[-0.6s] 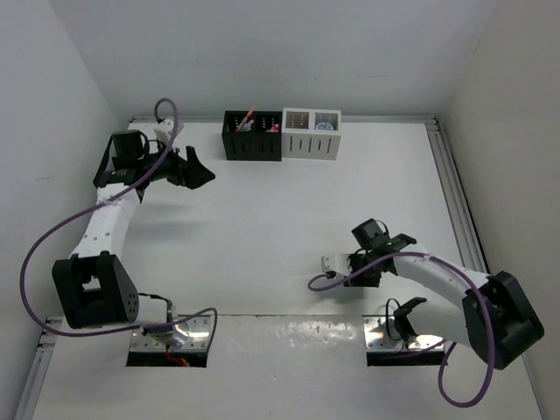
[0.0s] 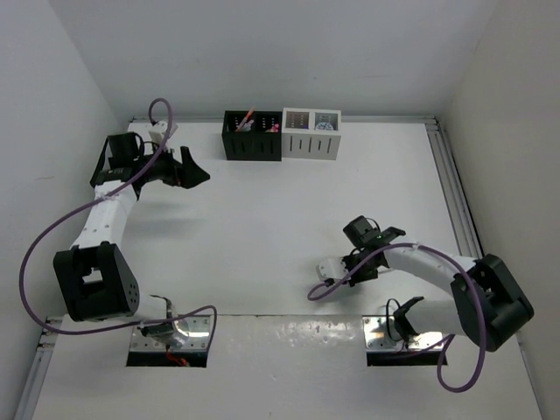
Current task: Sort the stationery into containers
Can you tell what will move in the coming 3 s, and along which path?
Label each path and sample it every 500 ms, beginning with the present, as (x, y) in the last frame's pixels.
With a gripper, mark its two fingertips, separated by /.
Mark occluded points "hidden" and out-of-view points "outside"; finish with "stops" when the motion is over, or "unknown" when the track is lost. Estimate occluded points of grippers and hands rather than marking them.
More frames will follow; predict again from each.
white pen with peach cap: (374, 272) (361, 262) (310, 172) (271, 92) (266, 116) (261, 127) (263, 129)
robot's left gripper: (190, 169)/(209, 175) (188, 171)/(206, 175) (184, 169)/(201, 172) (182, 165)/(197, 164) (173, 173)/(186, 169) (167, 170)/(185, 170) (167, 183)/(189, 188)
robot's right gripper: (356, 279)/(355, 277) (339, 265)/(338, 263) (281, 179)/(281, 177) (274, 66)/(276, 65) (269, 89)/(273, 88) (271, 100)/(293, 92) (365, 186)/(392, 179)

